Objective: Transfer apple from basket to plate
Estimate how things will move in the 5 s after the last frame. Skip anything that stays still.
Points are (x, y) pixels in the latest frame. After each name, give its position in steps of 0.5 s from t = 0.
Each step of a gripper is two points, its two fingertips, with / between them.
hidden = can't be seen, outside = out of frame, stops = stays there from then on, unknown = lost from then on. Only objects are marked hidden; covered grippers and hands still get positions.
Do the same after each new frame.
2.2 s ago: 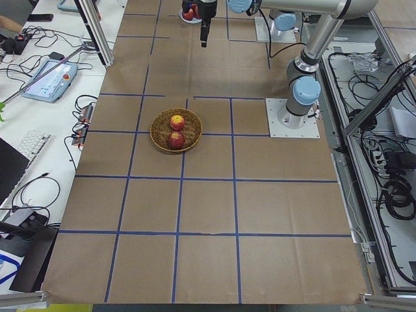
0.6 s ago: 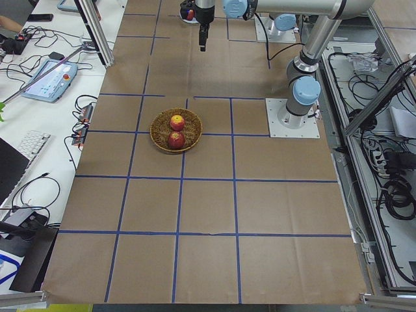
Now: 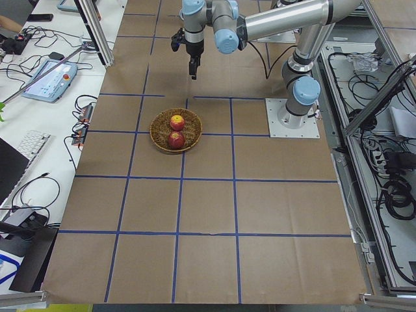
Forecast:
red-yellow apple: (177, 122) (177, 122) (177, 121) (177, 110) (177, 99) (179, 86) (182, 70) (183, 61) stops
robot's left gripper: (194, 80)/(198, 67) (178, 115)/(184, 103) (175, 131)/(181, 118) (176, 131)/(180, 121) (176, 118)/(178, 110) (183, 82)/(184, 74) (186, 67)/(186, 60) (186, 67)/(186, 59) (183, 59)/(183, 49) (183, 47)/(185, 36) (198, 45)/(201, 33)

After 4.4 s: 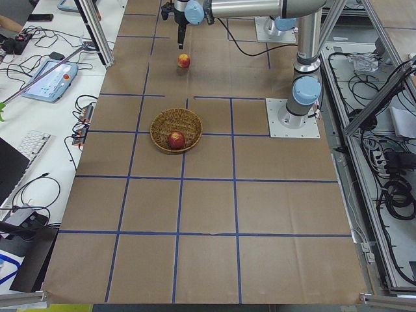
red-yellow apple: (184, 61) (184, 61) (184, 61) (184, 61) (184, 61) (184, 61) (184, 61) (184, 61) (181, 48) (177, 32) (175, 22)
robot's left gripper: (181, 48)/(183, 38) (197, 44)/(199, 32) (198, 47)/(202, 34) (197, 46)/(201, 34) (197, 41)/(200, 29) stops
robot's right gripper: outside outside (187, 15)/(191, 7) (183, 43)/(188, 34) (181, 60)/(187, 51) (183, 65)/(189, 56) (183, 67)/(189, 58) (183, 67)/(187, 59) (180, 63)/(184, 57) (175, 50)/(178, 44) (176, 19)/(177, 13)

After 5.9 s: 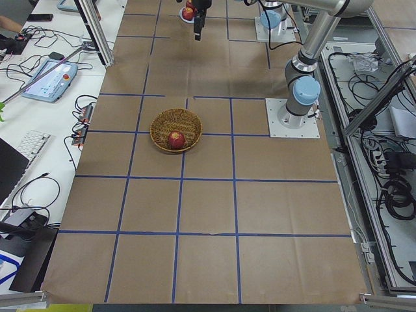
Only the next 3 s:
robot's right gripper: (195, 0)/outside (195, 3)/outside (193, 6)/(192, 1) (192, 5)/outside outside outside outside

